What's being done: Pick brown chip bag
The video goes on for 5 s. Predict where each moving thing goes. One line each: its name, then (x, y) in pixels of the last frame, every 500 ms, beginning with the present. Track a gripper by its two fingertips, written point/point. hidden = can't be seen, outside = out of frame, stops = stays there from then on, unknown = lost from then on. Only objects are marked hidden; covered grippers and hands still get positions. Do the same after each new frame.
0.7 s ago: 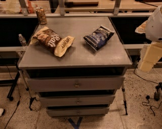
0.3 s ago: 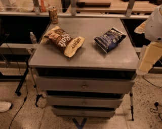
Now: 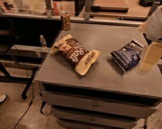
brown chip bag: (75, 54) (75, 54) (75, 54) (75, 54) (75, 54) (75, 54) (76, 54) (75, 51) (74, 51) (74, 48) (75, 44)
robot gripper with yellow fingers: (142, 74)/(137, 31) (135, 72)/(133, 30) (121, 68)/(123, 31) (103, 64)/(109, 33) (89, 64)/(97, 37) (81, 65)/(90, 41) (78, 65)/(88, 46) (79, 64)/(87, 51) (79, 62)/(86, 52) (79, 59)/(85, 51) (80, 51)/(84, 46)

